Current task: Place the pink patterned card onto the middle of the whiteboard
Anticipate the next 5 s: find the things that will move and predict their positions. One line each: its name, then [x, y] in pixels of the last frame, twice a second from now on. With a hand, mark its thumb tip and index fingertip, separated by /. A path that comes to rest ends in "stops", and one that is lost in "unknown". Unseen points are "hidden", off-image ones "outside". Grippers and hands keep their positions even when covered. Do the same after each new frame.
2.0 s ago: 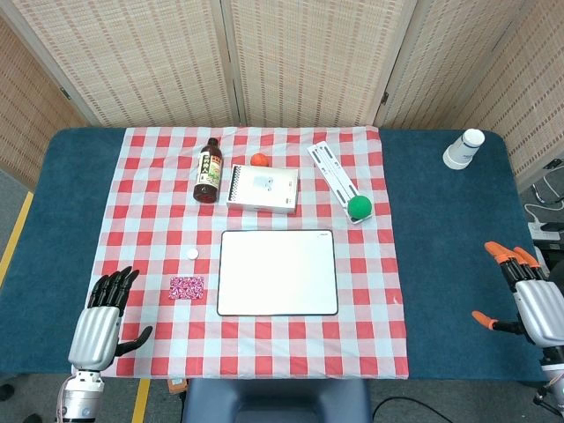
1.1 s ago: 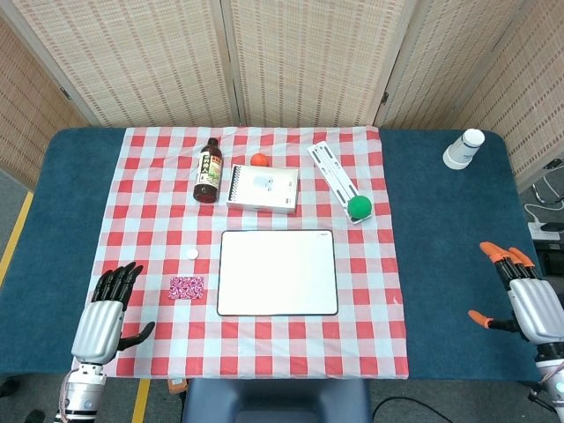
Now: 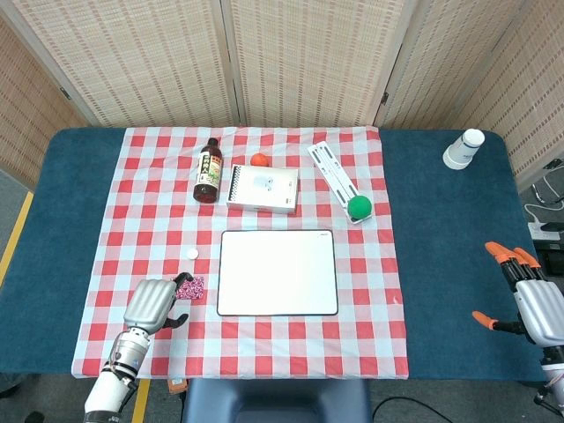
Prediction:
pink patterned card: [186, 288] [186, 288] [186, 288] [186, 288] [186, 288] [186, 288] [186, 289] [189, 286] [218, 272] [251, 264] [266, 266]
left robot hand: [186, 316]/[191, 278] [191, 304]/[192, 271] [187, 303]/[189, 271] [184, 303]/[187, 272] [183, 303]/[186, 273] [182, 303]/[185, 274] [182, 302]/[185, 275] [184, 299]/[186, 271] [211, 286]/[214, 257] [246, 277]/[249, 249] [262, 279]/[264, 251]
right robot hand: [473, 314]/[487, 245] [474, 314]/[487, 244] [475, 312]/[489, 243] [476, 311]/[490, 242] [476, 310]/[490, 242] [476, 310]/[491, 242] [477, 310]/[492, 242] [476, 309]/[491, 241] [477, 311]/[492, 242] [481, 310]/[495, 241] [484, 308]/[499, 239]

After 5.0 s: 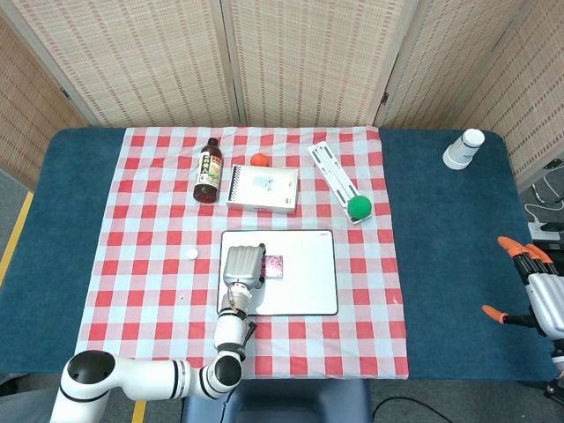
small white round magnet: [192, 254] [192, 254] [192, 254] hidden [192, 254] [192, 254] [192, 254] [198, 252] [218, 251] [273, 263] [277, 264]
left robot hand: [262, 279]/[264, 251] [268, 280]/[271, 249] [238, 265]/[239, 233] [200, 267]/[201, 239] [195, 265]/[195, 241] [194, 263]/[194, 242] [192, 262]/[193, 245] [197, 260]/[198, 244] [217, 259]/[218, 242] [271, 271]/[274, 253] [275, 272]/[279, 256]

